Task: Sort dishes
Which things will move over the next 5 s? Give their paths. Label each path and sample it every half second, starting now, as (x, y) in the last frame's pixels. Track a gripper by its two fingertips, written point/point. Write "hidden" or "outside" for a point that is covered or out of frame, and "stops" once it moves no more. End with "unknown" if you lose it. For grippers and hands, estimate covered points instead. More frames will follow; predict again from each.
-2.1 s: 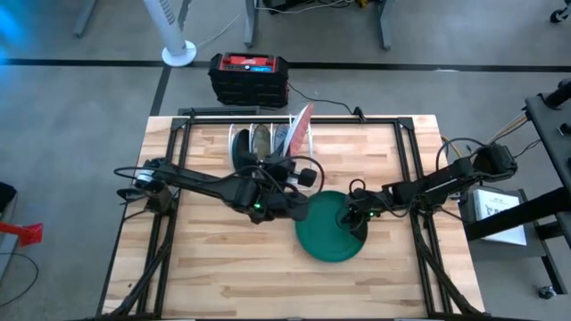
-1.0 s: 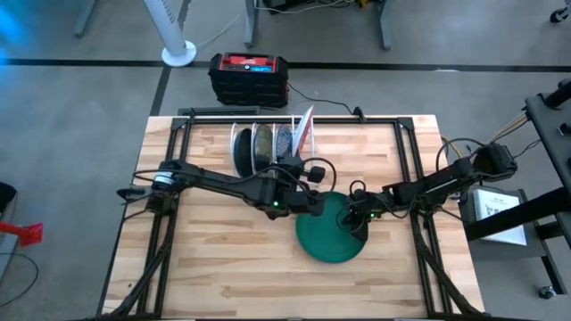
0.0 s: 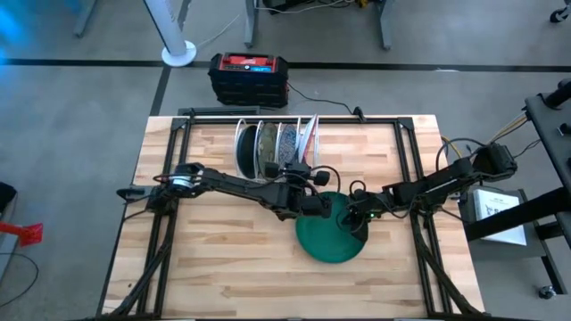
pink patterned plate: (306, 145) (307, 147) (306, 151) (304, 156) stops
robot's left gripper: (300, 148)/(301, 149) (301, 152)/(302, 152) (299, 154)/(301, 154) (297, 157)/(299, 157) (296, 157)/(298, 158) (294, 159)/(300, 160) (294, 164)/(303, 166) (295, 167)/(304, 170) (295, 169)/(304, 173) (295, 175)/(304, 179) (294, 179)/(304, 182)

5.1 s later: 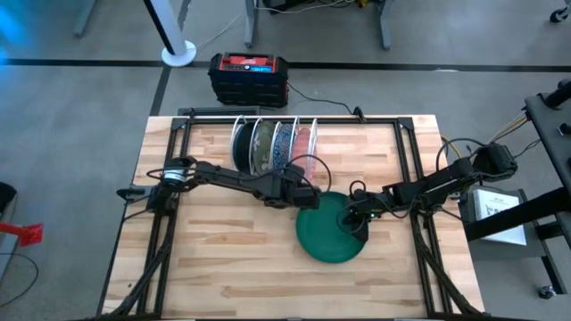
large green plate: (331, 227) (331, 227) (331, 227) (331, 227) (331, 227) (332, 227) (333, 229) (335, 231) (336, 235) (338, 241) (338, 242)
robot's left gripper: (295, 180)/(304, 184) (287, 203)/(296, 207) (264, 224)/(273, 230) (291, 235)/(300, 243) (291, 237)/(300, 242) (297, 236)/(304, 244) (277, 213)/(284, 219) (279, 206)/(286, 212) (295, 232)/(300, 242) (281, 221)/(287, 230) (331, 257)/(329, 271)
robot's right gripper: (344, 223)/(344, 223) (344, 223)/(344, 223) (343, 223)/(343, 223) (342, 226)/(342, 220) (345, 224)/(344, 216) (351, 204)/(353, 195) (348, 203)/(350, 194) (346, 207)/(348, 199) (345, 205)/(346, 205) stops

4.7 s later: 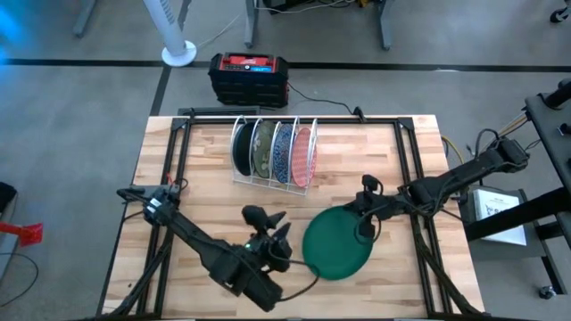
large green plate: (338, 243) (337, 242) (335, 238) (329, 222) (327, 217) (327, 214) (325, 212) (322, 211) (319, 210) (308, 202) (296, 188)
robot's left gripper: (285, 211)/(289, 221) (323, 232)/(321, 245) (303, 212)/(302, 224) (285, 200)/(288, 209) (299, 213)/(303, 222) (292, 209)/(297, 217) (294, 212)/(300, 222) (297, 211)/(300, 217) (294, 202)/(295, 203) (292, 201)/(292, 202) (274, 183)/(275, 184)
robot's right gripper: (345, 207)/(345, 206) (345, 206)/(345, 206) (344, 205)/(344, 205) (344, 193)/(344, 193) (343, 183)/(343, 183) (345, 187)/(345, 187) (344, 188)/(344, 188) (342, 189)/(342, 189) (343, 187)/(344, 186) (346, 188)/(351, 179) (359, 185)/(364, 177)

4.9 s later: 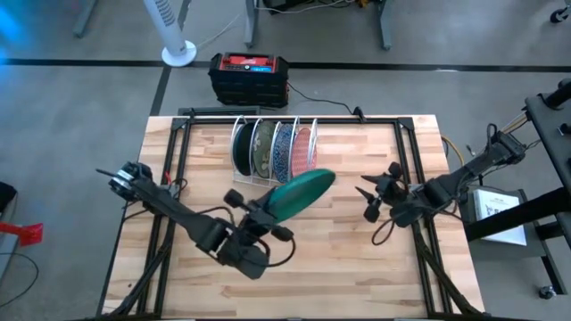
large green plate: (298, 196) (287, 158) (281, 132) (285, 133) (291, 137) (290, 133) (290, 128) (289, 126) (289, 126) (290, 128) (296, 132)
robot's left gripper: (277, 187)/(278, 187) (260, 148)/(261, 149) (254, 115)/(255, 115) (260, 123)/(261, 123) (267, 126)/(268, 126) (264, 117)/(265, 117) (264, 114)/(265, 114) (267, 117)/(267, 117) (268, 119)/(268, 120) (269, 119)/(270, 120) (281, 126)/(281, 126)

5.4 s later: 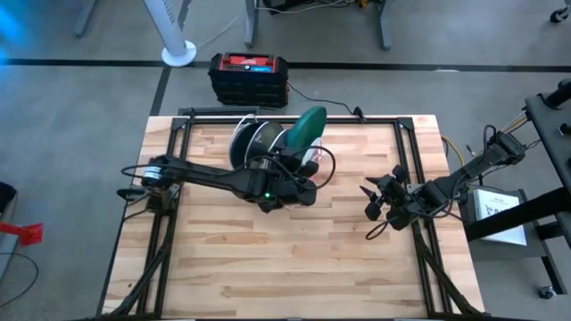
large green plate: (303, 139) (305, 142) (307, 144) (304, 151) (304, 151) (304, 151) (304, 152) (305, 152) (306, 154) stops
robot's left gripper: (288, 133)/(289, 133) (291, 136)/(291, 136) (292, 138)/(294, 139) (292, 139)/(298, 142) (293, 133)/(305, 139) (290, 124)/(304, 131) (292, 126)/(294, 126) (297, 134)/(297, 135) (299, 139)/(299, 139) (297, 146)/(297, 146) (294, 149)/(294, 149)

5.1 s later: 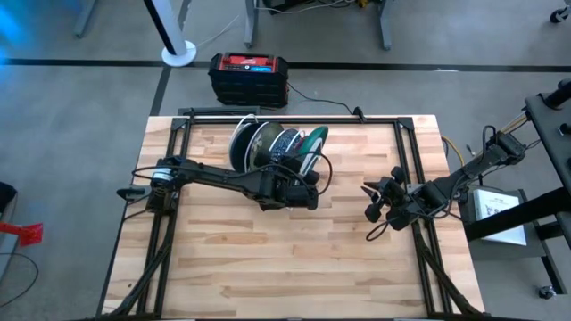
pink patterned plate: (308, 164) (308, 164) (308, 164) (308, 164) (308, 164) (308, 164) (308, 164) (309, 160) (311, 152) (313, 148) (314, 147)
large green plate: (307, 158) (306, 159) (306, 160) (305, 161) (305, 161) (305, 161) (305, 161) (305, 158) (307, 149) (310, 145) (311, 143)
robot's left gripper: (293, 149)/(293, 149) (288, 143)/(288, 143) (277, 146)/(277, 146) (276, 158)/(276, 158) (267, 204)/(267, 204) (254, 213)/(254, 213) (252, 210)/(252, 210) (253, 209)/(253, 209) (253, 209)/(253, 209) (253, 210)/(253, 210) (268, 212)/(268, 212)
robot's right gripper: (362, 187)/(364, 184) (353, 179)/(354, 178) (347, 151)/(347, 151) (344, 153)/(344, 153) (326, 180)/(326, 180) (299, 200)/(299, 200) (292, 205)/(292, 205) (297, 195)/(297, 195) (302, 184)/(302, 184) (307, 178)/(307, 178) (313, 194)/(313, 194)

